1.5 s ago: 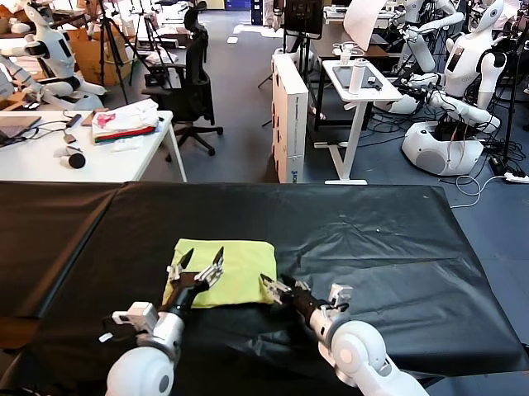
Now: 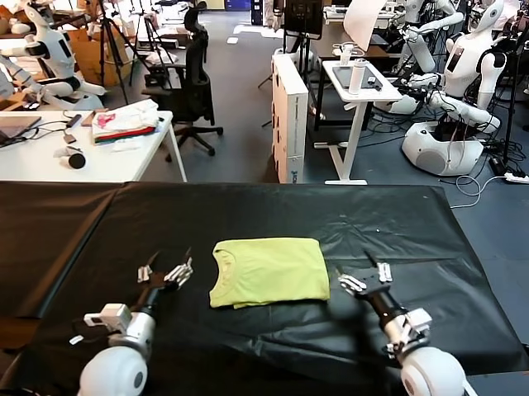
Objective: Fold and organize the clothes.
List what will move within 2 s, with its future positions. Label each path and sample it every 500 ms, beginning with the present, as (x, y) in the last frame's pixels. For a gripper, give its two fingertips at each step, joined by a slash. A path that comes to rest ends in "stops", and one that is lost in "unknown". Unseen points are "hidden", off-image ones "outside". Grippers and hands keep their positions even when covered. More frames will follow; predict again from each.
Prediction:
robot's left gripper: (162, 252)/(194, 250) (144, 270)/(178, 270) (129, 305)/(165, 304) (125, 317)/(162, 316) unknown
robot's right gripper: (361, 247)/(330, 257) (428, 272)/(388, 276) (433, 303)/(391, 307) (420, 308)/(379, 311) unknown

